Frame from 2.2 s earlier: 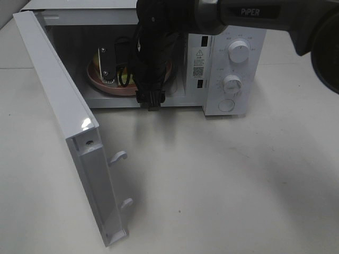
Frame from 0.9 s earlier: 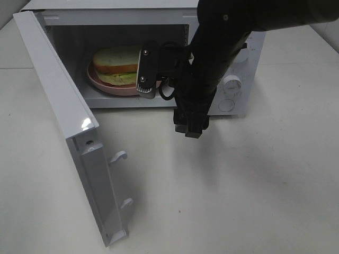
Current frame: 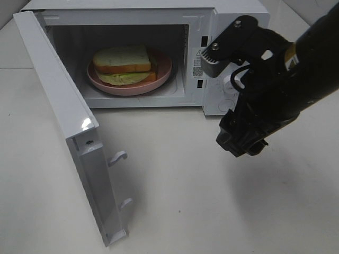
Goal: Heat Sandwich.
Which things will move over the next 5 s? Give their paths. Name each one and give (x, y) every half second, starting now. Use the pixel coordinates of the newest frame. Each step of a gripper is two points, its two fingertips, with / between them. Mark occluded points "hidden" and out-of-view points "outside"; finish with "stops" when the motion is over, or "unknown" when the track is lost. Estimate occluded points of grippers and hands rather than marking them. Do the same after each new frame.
right gripper: (221, 126)/(219, 141) (272, 151)/(276, 158) (331, 151)/(335, 158) outside outside outside outside outside outside outside outside

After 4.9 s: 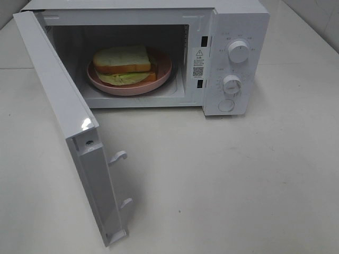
white microwave door: (67, 120) (67, 120) (67, 120) (67, 120) (67, 120) (67, 120) (68, 119) (82, 108) (109, 84) (120, 71) (120, 68)
left gripper: outside outside outside outside outside outside outside (53, 81)/(54, 84) (88, 76)/(90, 79) (117, 65)/(119, 67) (144, 54)/(146, 56)

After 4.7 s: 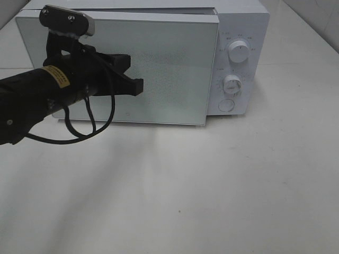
left gripper: (128, 59)/(130, 61) (155, 51)/(157, 53) (175, 45)/(177, 47) (185, 42)/(187, 44) (179, 43)/(182, 46) (171, 46)/(173, 48) (162, 49)/(164, 51) (166, 70)/(168, 72) (155, 106)/(157, 108) outside outside

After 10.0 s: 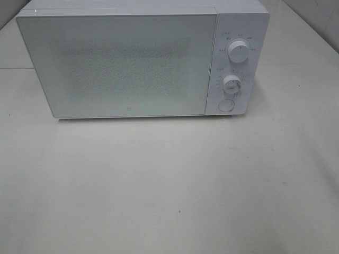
right gripper: outside (307, 36)/(308, 32) (297, 46)/(299, 42) (294, 62)/(297, 58) (279, 76)/(281, 73) (256, 102)/(259, 100) (248, 99)/(251, 98) (240, 97)/(244, 96) (231, 93)/(240, 93) (223, 88)/(243, 88) (215, 84)/(245, 83)

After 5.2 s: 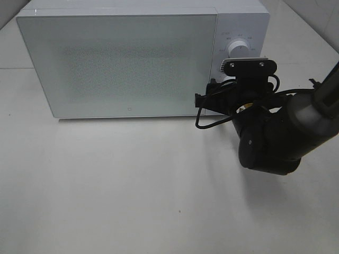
right gripper: (213, 83)/(247, 83) (212, 84)/(248, 84) (212, 85)/(248, 85) (218, 85)/(244, 85) (222, 85)/(241, 85) (222, 83)/(241, 86) (226, 80)/(238, 89) (231, 76)/(233, 93) (232, 75)/(231, 94) (234, 75)/(229, 95) (231, 74)/(225, 96)

